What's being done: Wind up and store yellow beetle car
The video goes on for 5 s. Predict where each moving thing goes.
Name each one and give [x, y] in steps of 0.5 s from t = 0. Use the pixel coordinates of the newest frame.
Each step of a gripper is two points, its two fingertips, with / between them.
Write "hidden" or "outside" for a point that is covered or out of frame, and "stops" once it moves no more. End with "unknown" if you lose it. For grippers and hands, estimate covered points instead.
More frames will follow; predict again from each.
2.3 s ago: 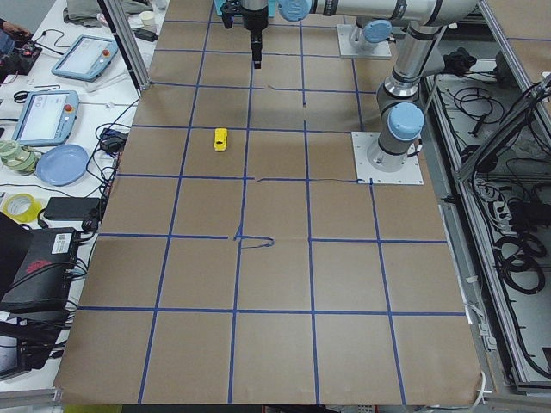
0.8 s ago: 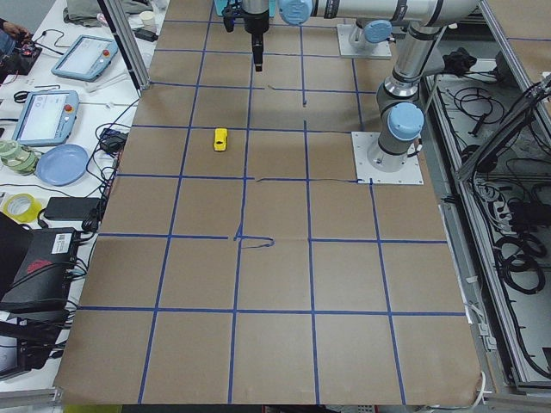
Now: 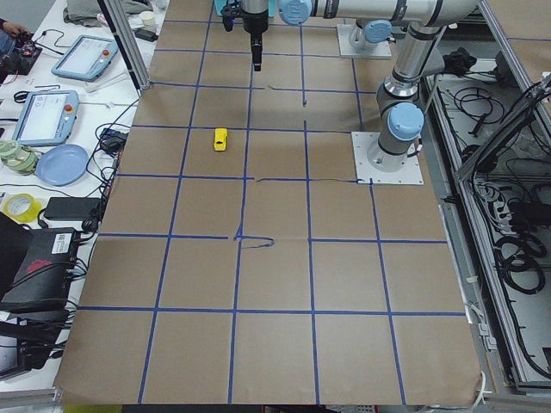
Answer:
robot's left gripper: [258, 71]/[257, 54] [258, 72]/[257, 55] [250, 82]/[246, 67] [247, 101]/[231, 88] [239, 112]/[219, 104] [232, 127]/[211, 121] [231, 140]/[210, 137] [231, 143]/[210, 140] [229, 141]/[209, 139] [224, 138]/[214, 137] [222, 125]/[212, 124]

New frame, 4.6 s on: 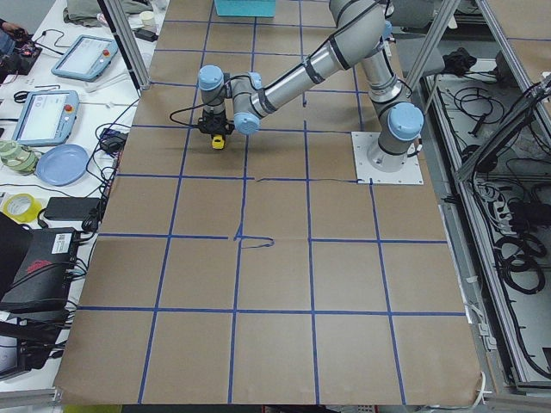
yellow beetle toy car: [219, 138] [219, 128] [219, 119] [219, 124] [217, 133] [214, 144] [218, 137] [222, 129] [225, 124] hidden hidden
robot's left gripper: [224, 138]/[214, 137] [223, 123]/[213, 122] [225, 119]/[215, 118] [225, 124]/[215, 123] [221, 134]/[211, 133] [220, 147]/[210, 146] [219, 160]/[209, 159] [220, 162]/[206, 160] [220, 146]/[198, 141] [219, 133]/[201, 120] [221, 119]/[210, 103]

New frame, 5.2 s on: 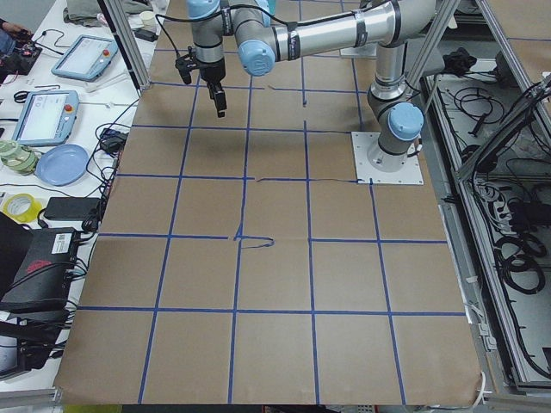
robot's left gripper: [222, 116]/[215, 99] [225, 91]/[223, 74] [235, 69]/[235, 52] [242, 70]/[243, 53] [250, 80]/[251, 63] [256, 81]/[256, 63] stops
robot's right gripper: outside outside outside outside outside [266, 14]/[249, 14] [264, 22]/[248, 22] [264, 22]/[248, 23] [264, 26]/[252, 26] [262, 21]/[254, 21] outside

